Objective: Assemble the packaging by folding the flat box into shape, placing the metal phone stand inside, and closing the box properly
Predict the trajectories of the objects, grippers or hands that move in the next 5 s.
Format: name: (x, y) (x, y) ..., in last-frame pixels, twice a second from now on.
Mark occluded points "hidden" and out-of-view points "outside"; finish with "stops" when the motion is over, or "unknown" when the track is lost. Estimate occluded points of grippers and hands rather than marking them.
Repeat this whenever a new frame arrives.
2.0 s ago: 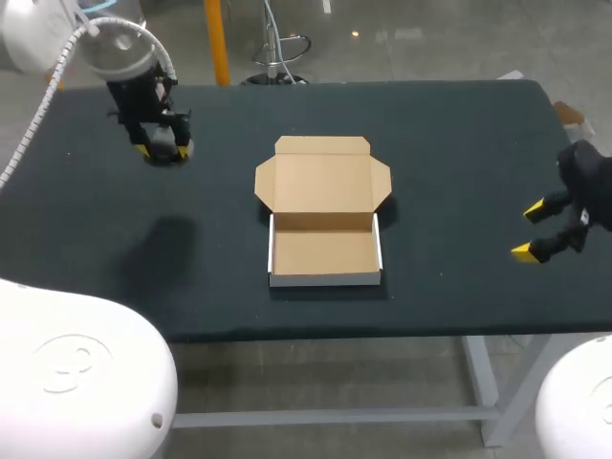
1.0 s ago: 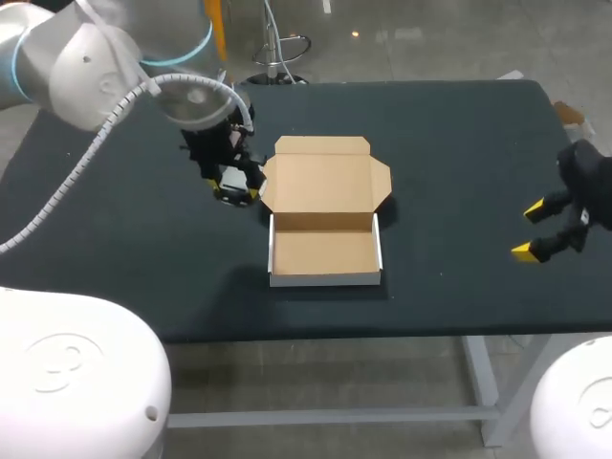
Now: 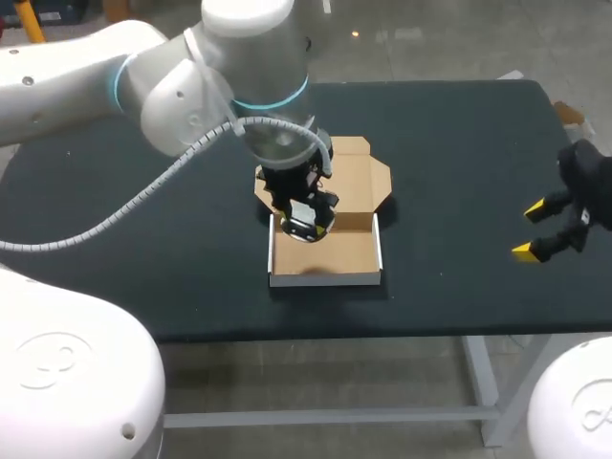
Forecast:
gray metal phone stand: (307, 219) (321, 236) (325, 247) (322, 254) (323, 256) (325, 255) (324, 256) (325, 257) (327, 260) (326, 267) (326, 267)
robot's left gripper: (303, 217) (319, 235) (323, 246) (321, 253) (321, 248) (325, 248) (321, 251) (324, 261) (327, 274) (327, 286) (330, 290)

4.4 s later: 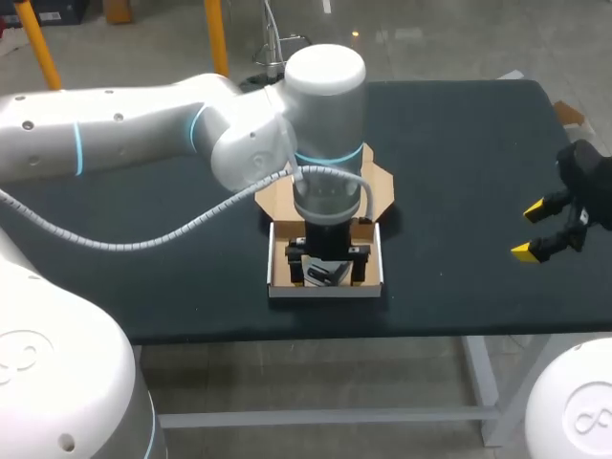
robot's left gripper: (327, 284) (328, 290) (328, 270) (294, 241) (259, 224) (245, 210) (241, 212) (227, 205) (232, 191) (234, 188) (246, 187)
robot's right gripper: (528, 232) (528, 232) (528, 232) (528, 231) (512, 200) (495, 178) (484, 161) (472, 152) (459, 141) (445, 133) (436, 128)

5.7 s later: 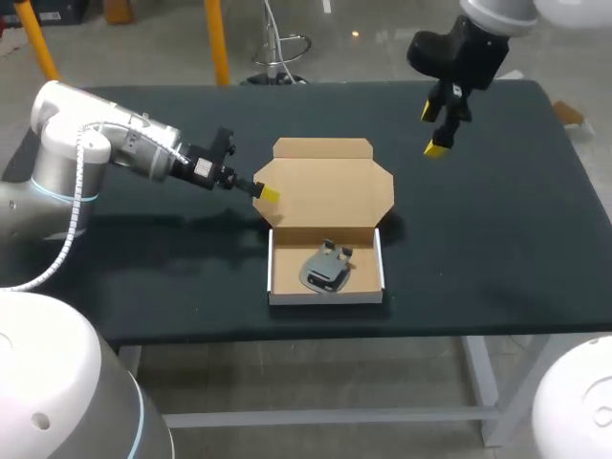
robot's right gripper: (432, 131) (431, 134) (430, 137) (427, 140) (425, 140) (423, 139) (420, 132) (410, 130) (409, 129) (408, 128) (404, 126)

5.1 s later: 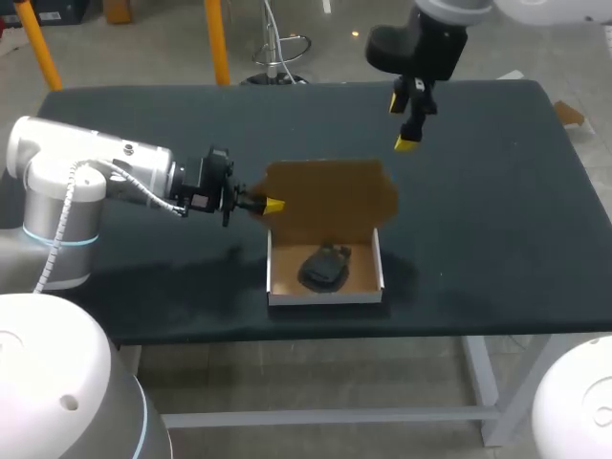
robot's right gripper: (401, 124) (377, 111) (347, 116) (332, 136) (329, 149) (328, 160) (328, 168) (327, 174) (326, 179) (324, 178) (336, 146)

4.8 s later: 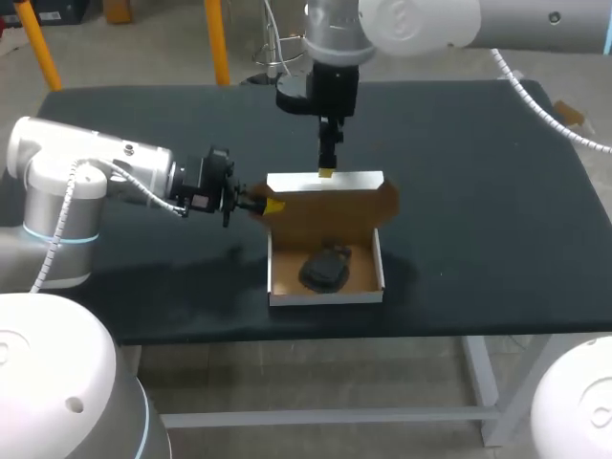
cardboard box: (325, 237) (325, 237) (326, 238) (325, 240) (325, 246) (326, 251) (325, 251) (325, 259) stops
robot's left gripper: (276, 202) (276, 202) (276, 202) (276, 204) (278, 211) (276, 217) (275, 217) (274, 225) (276, 232) (278, 235) (277, 239)
robot's right gripper: (326, 159) (350, 138) (350, 141) (360, 141) (371, 151) (379, 160) (381, 164) (394, 182) (398, 184) (396, 205) (394, 224)

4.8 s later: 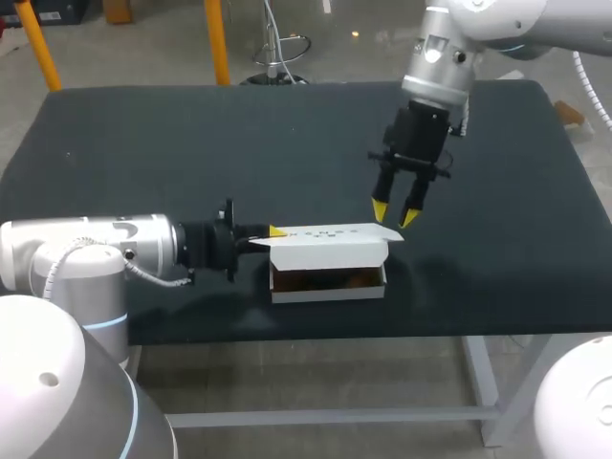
robot's left gripper: (278, 237) (277, 240) (278, 241) (278, 244) (273, 244) (251, 252) (224, 245) (225, 240) (224, 211) (231, 202) (239, 201)
robot's right gripper: (396, 218) (389, 231) (389, 234) (390, 238) (390, 240) (389, 242) (389, 243) (391, 244) stops

